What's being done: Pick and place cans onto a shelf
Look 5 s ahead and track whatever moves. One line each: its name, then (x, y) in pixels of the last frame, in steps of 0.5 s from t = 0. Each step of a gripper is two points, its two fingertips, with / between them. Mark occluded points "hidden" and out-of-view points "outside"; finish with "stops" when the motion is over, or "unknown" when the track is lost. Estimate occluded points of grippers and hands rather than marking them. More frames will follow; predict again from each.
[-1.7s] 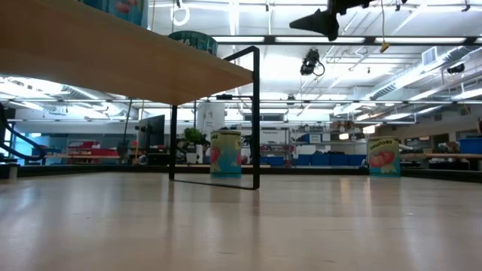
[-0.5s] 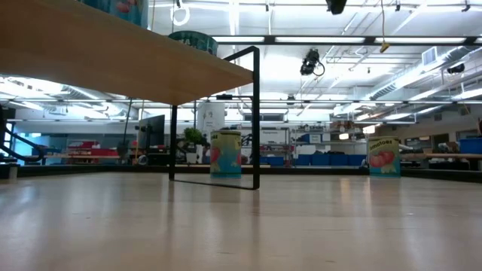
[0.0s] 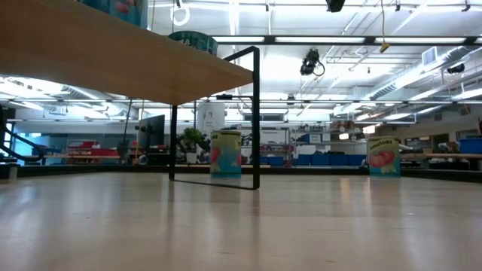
robot's left gripper: outside outside outside (206, 7)/outside (210, 94)/(227, 88) (216, 114)/(240, 106) (221, 122)/(243, 119) (216, 125)/(243, 119) (219, 117)/(241, 114) (217, 127)/(246, 122) (214, 134)/(243, 132)
robot's right gripper: outside outside outside outside outside/(291, 2) (287, 3)/(297, 29) (289, 11)/(298, 35) outside/(291, 28) (288, 5)/(292, 33) (288, 12)/(294, 37) (288, 14)/(295, 40)

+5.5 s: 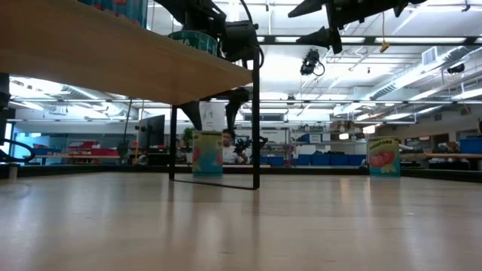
robot's left gripper: (201, 133)/(230, 134) (193, 129)/(223, 131) (194, 135)/(224, 135) (201, 131)/(231, 130) (198, 134)/(228, 135) (194, 137)/(222, 138) (193, 140)/(222, 139) (196, 146)/(222, 146) (196, 65)/(217, 52) outside outside

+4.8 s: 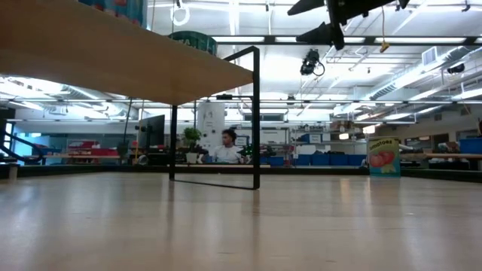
robot's right gripper: (288, 14)/(296, 39) (288, 23)/(300, 46) (291, 31)/(301, 51) (291, 19)/(298, 45) (291, 19)/(298, 46) (291, 20)/(299, 47) (291, 19)/(298, 46) (291, 21)/(299, 46) (336, 92)/(358, 96) (365, 128)/(397, 130) (361, 146)/(393, 147)

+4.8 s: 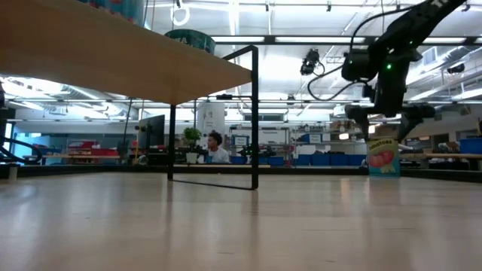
blue and yellow tomato can: (384, 157) (377, 157) (350, 133) (352, 91) (347, 88) (355, 127) (379, 136) (379, 136) (360, 132) (293, 125) (217, 117)
robot's left gripper: outside (172, 3)/outside outside outside outside outside outside outside outside outside outside
robot's right gripper: (366, 142)/(398, 142) (360, 145)/(389, 147) (335, 123)/(356, 124) (345, 53)/(338, 71) (347, 44)/(315, 69) (394, 76)/(326, 106) outside/(337, 40) outside/(397, 83) (440, 37)/(361, 76) (464, 66)/(392, 91) (338, 61)/(295, 105)

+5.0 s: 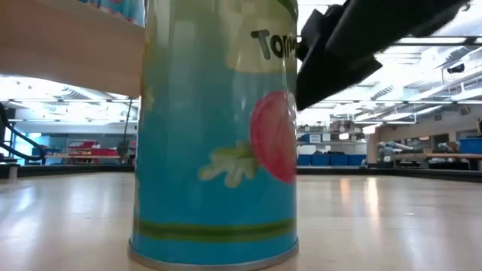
blue and yellow tomato can: (217, 117) (217, 117) (217, 117) (216, 117) (212, 116) (215, 115) (228, 114) (241, 112) (241, 112) (241, 112) (236, 117)
robot's left gripper: outside outside outside (278, 45)/outside (272, 50)/outside (269, 51)/outside (276, 33)/outside (269, 21)/outside (265, 56)/outside (265, 52)/outside (254, 98)/(274, 36)
robot's right gripper: (338, 61)/(295, 105) outside/(424, 32) outside outside outside outside stops

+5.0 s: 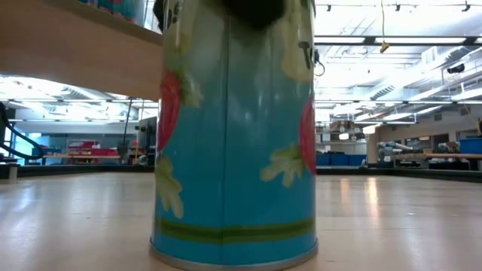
blue and yellow tomato can: (236, 117) (269, 0) hidden hidden hidden hidden hidden hidden hidden hidden hidden
robot's left gripper: (254, 98)/(274, 36) (273, 37)/outside outside outside outside outside outside outside outside outside outside
robot's right gripper: outside outside outside outside outside/(473, 9) outside/(468, 3) outside outside outside outside outside

